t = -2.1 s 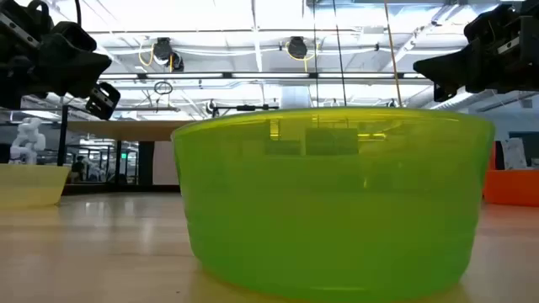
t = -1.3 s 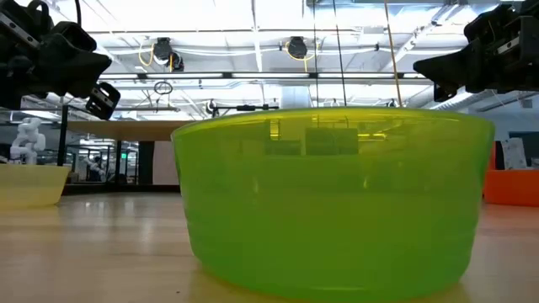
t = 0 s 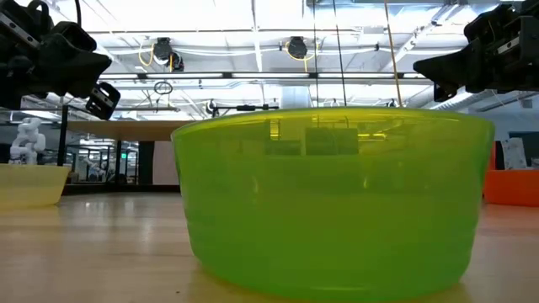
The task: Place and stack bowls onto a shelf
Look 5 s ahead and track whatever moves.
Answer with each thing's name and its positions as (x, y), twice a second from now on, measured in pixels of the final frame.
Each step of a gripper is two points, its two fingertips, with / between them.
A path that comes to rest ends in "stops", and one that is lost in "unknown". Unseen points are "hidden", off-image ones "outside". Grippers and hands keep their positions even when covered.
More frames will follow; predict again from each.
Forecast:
robot's left gripper: (107, 62)/(105, 60) (113, 63)/(110, 61) (129, 70)/(127, 68) (131, 73)/(126, 65) (131, 11)/outside (141, 13)/(136, 0) (154, 22)/(148, 11) (72, 23)/(56, 5) outside outside outside
robot's right gripper: (418, 73)/(418, 73) (418, 73)/(418, 73) (418, 73)/(418, 73) (418, 62)/(418, 62) (418, 52)/(418, 52) (419, 53)/(419, 53) (435, 41)/(435, 41) stops

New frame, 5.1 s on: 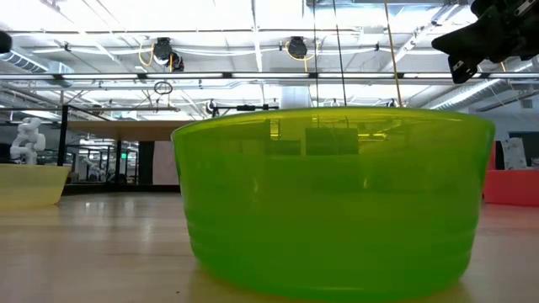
yellow translucent bowl: (17, 186) (17, 186) (17, 186) (17, 186) (24, 169) (49, 141) (97, 114) (133, 96) (127, 104) (125, 108) (128, 114)
robot's left gripper: outside outside outside outside outside (78, 96)/(78, 96) (135, 64)/(135, 64) (141, 104)/(141, 104) (133, 109)/(133, 109) (133, 113)/(133, 113) (135, 119)/(136, 119)

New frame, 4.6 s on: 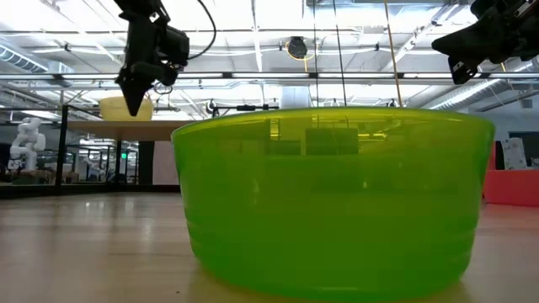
robot's left gripper: (134, 117)/(134, 117) (135, 115)/(136, 115) (135, 79)/(137, 78) (131, 49)/(133, 47) (117, 49)/(119, 47) stops
robot's right gripper: (436, 40)/(436, 40) (435, 32)/(435, 32) (432, 15)/(432, 15) (410, 50)/(410, 54) (410, 54)/(412, 57) (434, 74)/(435, 74) (432, 118)/(433, 117) (413, 143)/(416, 143) (411, 160)/(414, 160) (415, 164)/(417, 163) (411, 164)/(412, 163)

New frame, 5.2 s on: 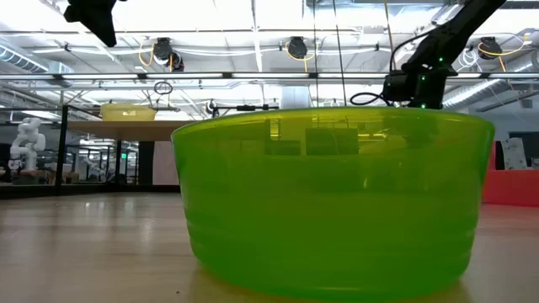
pink bowl: hidden hidden hidden (345, 87) (299, 87) (252, 88) (239, 96) (243, 100) (237, 102) (226, 104) (226, 105)
robot's right gripper: (414, 164)/(414, 164) (417, 155)/(417, 155) (397, 113)/(397, 113) (339, 56)/(339, 56) (276, 42)/(276, 42) (240, 55)/(240, 55) (246, 73)/(246, 73) (250, 88)/(250, 88) (244, 83)/(244, 83) (242, 82)/(243, 82) (237, 42)/(238, 43)

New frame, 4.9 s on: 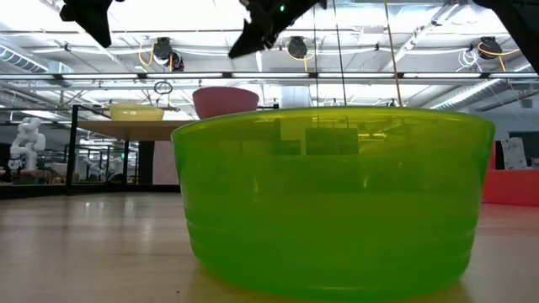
pink bowl: (226, 105) (226, 105) (226, 105) (222, 105) (218, 105) stops
robot's left gripper: (107, 48)/(109, 46) (100, 42)/(102, 40) (95, 37)/(97, 34) (94, 37)/(96, 34) (94, 37)/(96, 34) (94, 37)/(96, 34) (93, 37)/(95, 34) (87, 38)/(89, 36) stops
robot's right gripper: (233, 51)/(234, 52) (281, 64)/(281, 64) (289, 101)/(289, 101) (284, 107)/(284, 107) (270, 111)/(270, 111) (314, 102)/(314, 102) (316, 117)/(316, 117) (317, 138)/(316, 139) (319, 153)/(318, 153) (317, 160)/(316, 160) (319, 171)/(319, 171)

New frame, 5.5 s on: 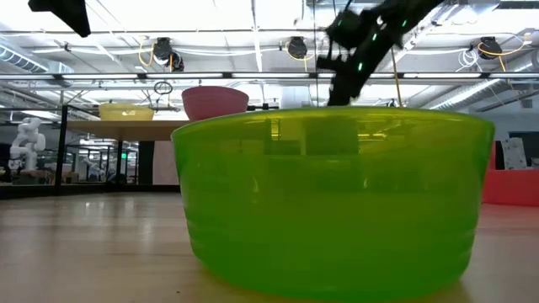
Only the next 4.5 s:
pink bowl: (215, 105) (215, 105) (215, 105) (215, 105) (219, 106) (223, 106) (226, 106) stops
gray bowl: hidden hidden (251, 29) (221, 57) (223, 67) (225, 77) (227, 85) (228, 87) stops
robot's right gripper: (322, 114)/(322, 114) (292, 19)/(292, 19) (240, 23)/(240, 23) (219, 46)/(219, 46) (219, 73)/(219, 73) (216, 68)/(218, 69) (208, 35)/(210, 36) (212, 52)/(212, 52) (216, 60)/(216, 60) (235, 22)/(235, 22)

